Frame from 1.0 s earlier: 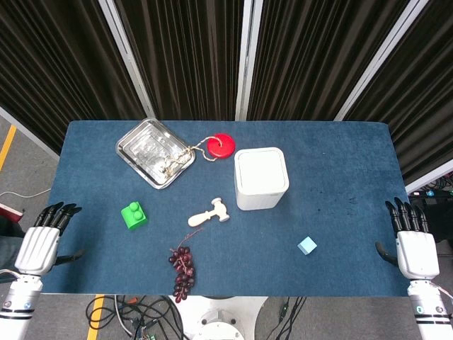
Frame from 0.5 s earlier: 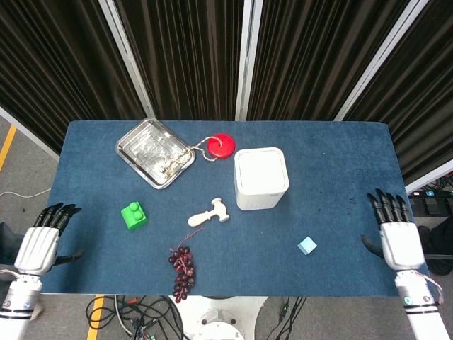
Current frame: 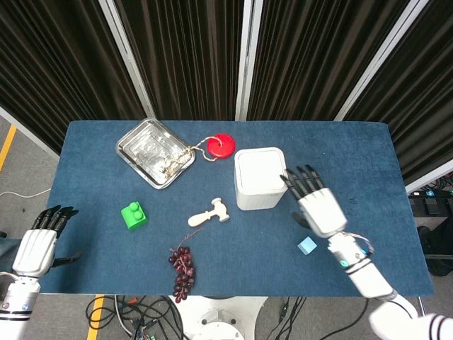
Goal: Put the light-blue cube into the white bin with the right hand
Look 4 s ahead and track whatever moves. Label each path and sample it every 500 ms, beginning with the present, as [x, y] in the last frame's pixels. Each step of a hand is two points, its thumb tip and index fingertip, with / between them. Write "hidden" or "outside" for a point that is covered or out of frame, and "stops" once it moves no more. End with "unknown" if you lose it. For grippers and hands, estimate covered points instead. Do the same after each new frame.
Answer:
light-blue cube: [307, 246] [307, 246] [307, 246] [307, 246] [308, 247] [306, 227] [297, 174] [264, 174] [258, 180]
right robot hand: [293, 213]/[280, 176] [273, 213]/[257, 177] [295, 221]/[282, 183] [315, 244]/[300, 206] [317, 257]/[302, 227] [308, 236]/[299, 214] [296, 186]/[294, 160] [278, 176]/[278, 125] [371, 241]/[380, 195]

